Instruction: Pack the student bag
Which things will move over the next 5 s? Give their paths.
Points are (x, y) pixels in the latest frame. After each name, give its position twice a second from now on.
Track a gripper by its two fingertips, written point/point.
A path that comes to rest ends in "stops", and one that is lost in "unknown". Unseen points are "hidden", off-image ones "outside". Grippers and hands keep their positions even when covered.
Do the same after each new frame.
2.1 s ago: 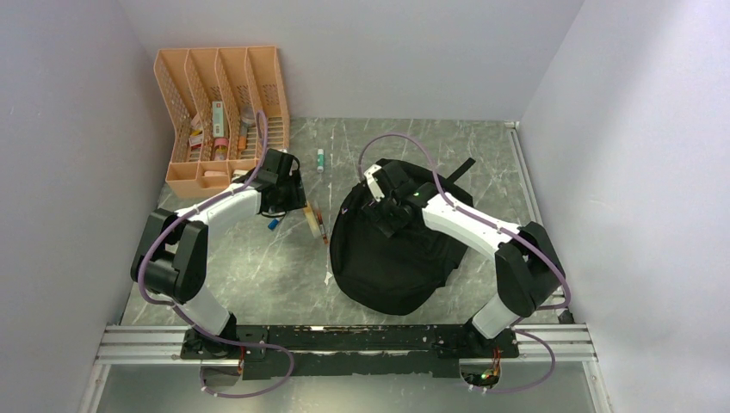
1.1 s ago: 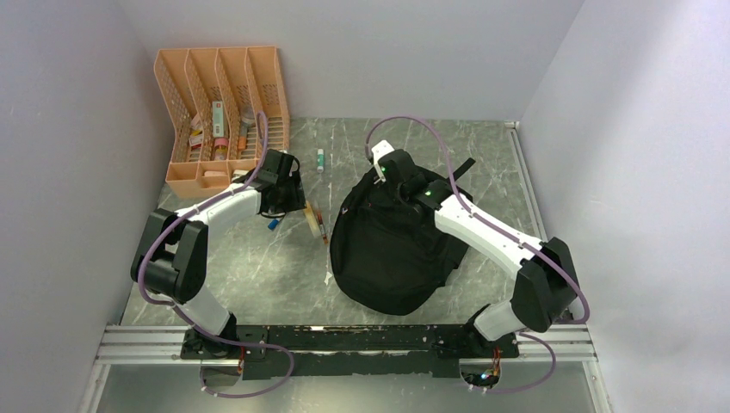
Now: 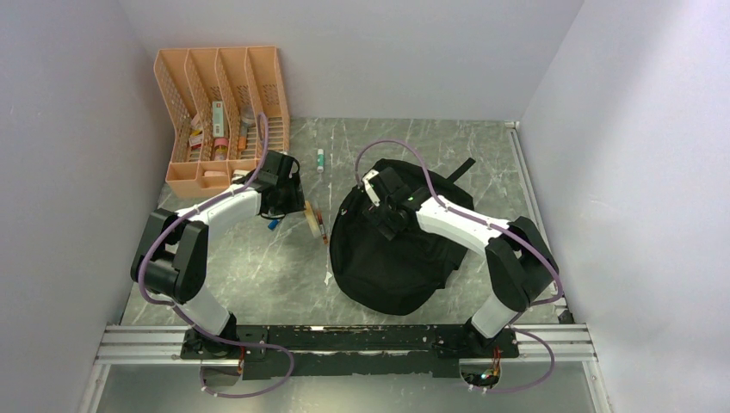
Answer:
black backpack: (399, 237) (402, 232) (404, 229) (404, 229) (404, 229) (407, 224) stops
robot's right gripper: (389, 229)/(407, 211) (403, 208)/(407, 205) (403, 192)/(408, 188) (396, 213)/(409, 201) (393, 222)/(410, 206) (405, 208)/(407, 206) (406, 196)/(406, 195) (400, 209)/(401, 208) (413, 188)/(414, 188) stops

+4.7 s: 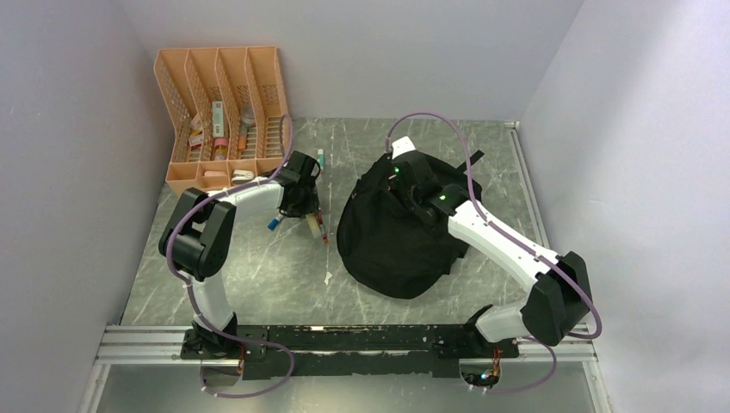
yellow highlighter with orange cap: (311, 220) (307, 221) (312, 208) (343, 202) (391, 217) (408, 219) (417, 213) (417, 212) hidden hidden hidden
robot's left gripper: (300, 215)/(316, 212) (300, 215)/(311, 213) (300, 211)/(305, 211) (343, 183)/(347, 182) (390, 207)/(394, 207) (411, 211)/(414, 210) (419, 202)/(422, 201) (422, 198)/(425, 198) (420, 199)/(423, 197) (421, 203)/(430, 199) (400, 199)/(410, 198)
robot's right gripper: (415, 189)/(416, 189) (416, 190)/(416, 190) (415, 190)/(416, 189) (418, 189)/(418, 188) (419, 187)/(419, 187) (418, 190)/(419, 189) (416, 196)/(416, 195) (418, 200)/(418, 200) (418, 211)/(419, 211) stops

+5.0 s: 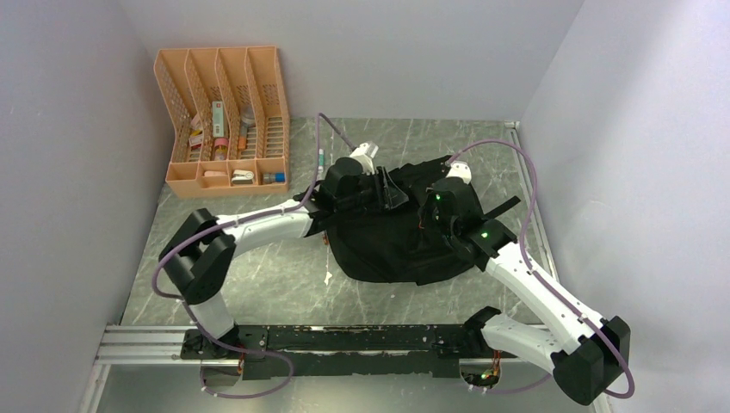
green and white glue stick: (321, 160) (321, 160) (321, 160) (321, 160) (323, 163) (338, 179) (353, 194) (373, 206) (404, 211) hidden hidden
robot's left gripper: (397, 198)/(407, 198) (338, 177)/(355, 176) (327, 156)/(343, 156) (312, 151)/(328, 150) (317, 158)/(328, 158) (319, 165)/(321, 165) (322, 160)/(324, 159) (389, 212)/(390, 212) (413, 210)/(414, 209) (430, 206)/(431, 206) (436, 209)/(442, 207)

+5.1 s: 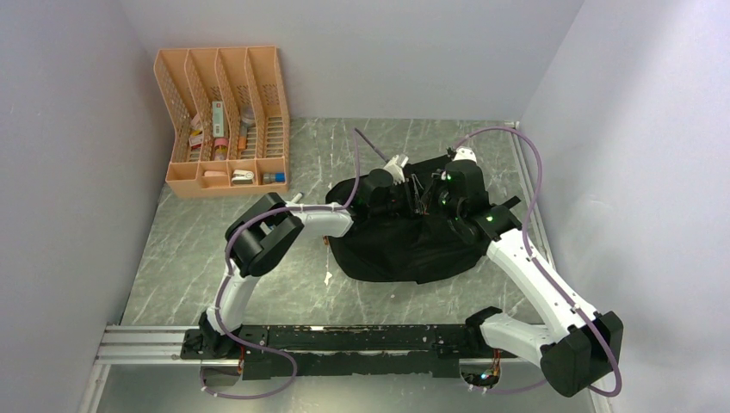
red pen: (322, 226) (322, 226) (322, 226) (322, 226) (322, 226) (322, 226) (322, 226) (322, 226) (320, 226) (311, 227) (320, 207)
robot's left gripper: (434, 210)/(443, 208) (421, 209)/(433, 209) (394, 218)/(406, 220) (315, 198)/(329, 196) (302, 220)/(315, 218) (309, 220)/(321, 218) (310, 217)/(321, 215) (312, 217)/(323, 216) (312, 217)/(317, 217) (306, 221)/(308, 221) (311, 189)/(313, 189)

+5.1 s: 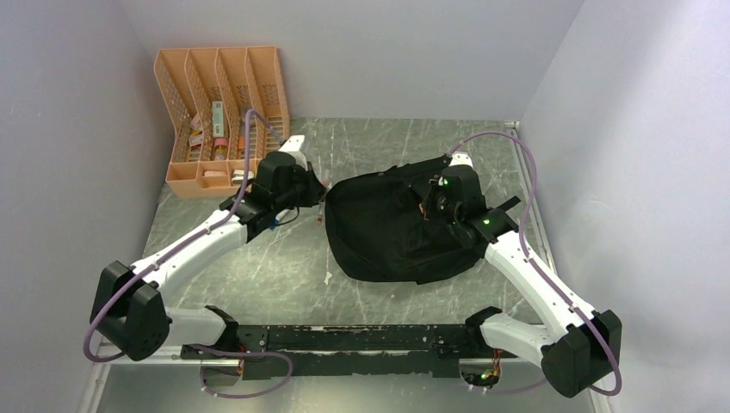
red pen: (323, 202) (382, 228) (401, 223) (418, 215) (426, 213) hidden hidden hidden hidden hidden hidden
robot's left gripper: (325, 190)/(326, 190) (384, 220)/(385, 220) (405, 217)/(406, 218) (423, 206)/(424, 206) (432, 202)/(433, 201) (431, 206)/(437, 204) (424, 209)/(431, 208) (399, 219)/(406, 220) (313, 200)/(321, 200) (271, 210)/(294, 208) (273, 200)/(295, 203)

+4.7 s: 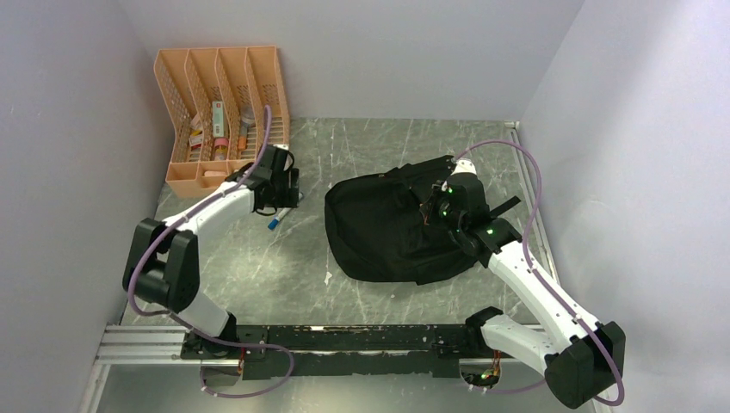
white marker with blue cap: (285, 211) (285, 211) (285, 211) (293, 196) (311, 187) (368, 209) (400, 225) (416, 216) hidden hidden hidden
robot's left gripper: (269, 201)/(293, 202) (273, 209)/(294, 213) (279, 214)/(291, 216) (285, 215)/(286, 215) (308, 183)/(309, 184) (373, 221)/(374, 221) (401, 231)/(401, 231) (417, 222)/(418, 222) (429, 211)/(430, 211) (436, 212)/(443, 210) (426, 213)/(437, 212)

